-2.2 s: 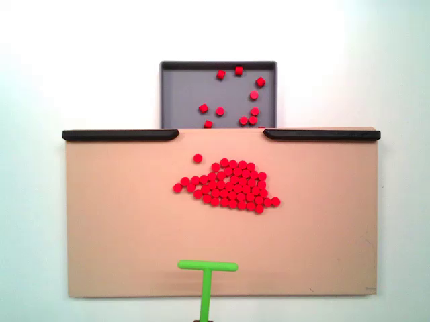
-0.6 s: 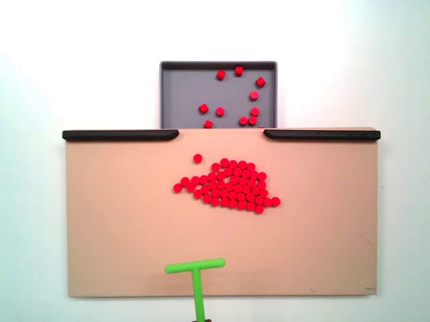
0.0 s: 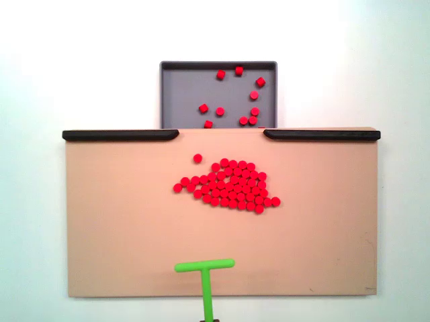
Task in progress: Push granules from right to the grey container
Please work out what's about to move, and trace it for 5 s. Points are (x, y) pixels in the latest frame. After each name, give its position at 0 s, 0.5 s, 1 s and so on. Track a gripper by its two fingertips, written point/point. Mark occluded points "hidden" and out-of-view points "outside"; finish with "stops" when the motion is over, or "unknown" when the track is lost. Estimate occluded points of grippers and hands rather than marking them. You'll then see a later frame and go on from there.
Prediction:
green T-shaped pusher: (206, 286) (231, 286) (288, 288) (333, 275) (358, 239) (344, 218) (336, 204) (334, 191) (325, 189) (315, 186) (305, 184)
black robot gripper: outside outside outside (376, 282)/(362, 306) (397, 240)/(383, 269) (381, 217)/(369, 246) (373, 201)/(361, 229) (370, 187)/(359, 216) (361, 183)/(350, 212) (350, 179)/(341, 209) (340, 176)/(332, 205)

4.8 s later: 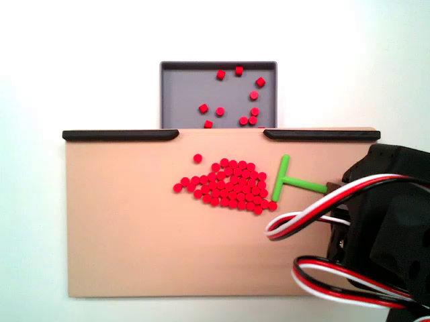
green T-shaped pusher: (308, 184) (300, 182) (295, 180) (290, 178) (286, 177) (284, 174) (282, 170) (277, 166) (272, 163) (271, 161) (269, 158)
pile of red granules: (230, 187) (230, 187) (228, 186) (227, 185) (226, 184) (224, 182) (223, 180) (221, 179) (220, 178) stops
black robot gripper: (343, 177)/(335, 207) (335, 174)/(328, 203) (330, 170)/(322, 199) (325, 167)/(318, 197) (321, 165)/(315, 195) (319, 166)/(310, 195) (316, 165)/(306, 194) (311, 164)/(299, 192) (305, 163)/(291, 190) (303, 163)/(287, 189) (302, 162)/(284, 187)

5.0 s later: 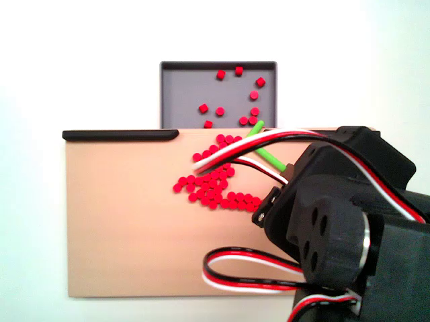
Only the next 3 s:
green T-shaped pusher: (269, 158) (267, 152) (264, 144) (261, 135) (241, 186) (224, 283) (220, 284)
black robot gripper: (302, 162)/(284, 187) (300, 162)/(279, 183) (296, 158)/(272, 177) (292, 152)/(265, 168) (267, 227)/(229, 231) outside outside

